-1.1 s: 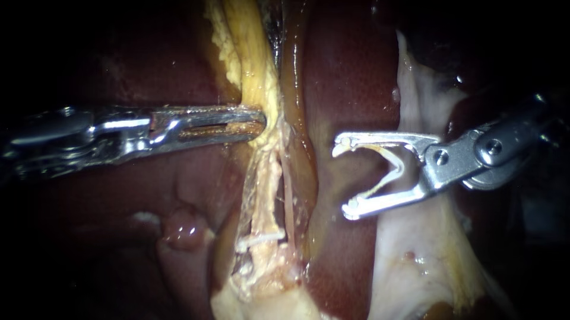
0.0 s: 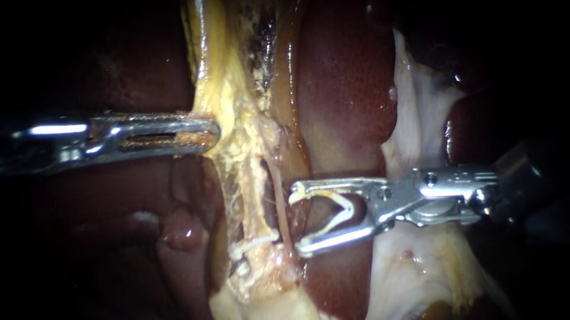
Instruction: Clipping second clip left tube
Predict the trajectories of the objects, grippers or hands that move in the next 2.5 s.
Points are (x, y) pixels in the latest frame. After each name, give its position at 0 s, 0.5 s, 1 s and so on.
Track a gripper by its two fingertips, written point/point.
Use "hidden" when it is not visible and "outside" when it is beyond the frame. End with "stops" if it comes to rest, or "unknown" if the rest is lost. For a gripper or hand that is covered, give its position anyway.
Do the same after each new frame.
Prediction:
white surgical clip: (324, 216) (297, 210) (282, 217) (273, 222) (262, 234) (253, 240)
left gripper: (218, 126)/(216, 143) (207, 123)/(204, 141) stops
right gripper: (292, 191)/(299, 250) (270, 188)/(272, 238) (257, 195)/(258, 244) (250, 200)/(247, 249) (237, 215)/(234, 263) (232, 220)/(227, 269)

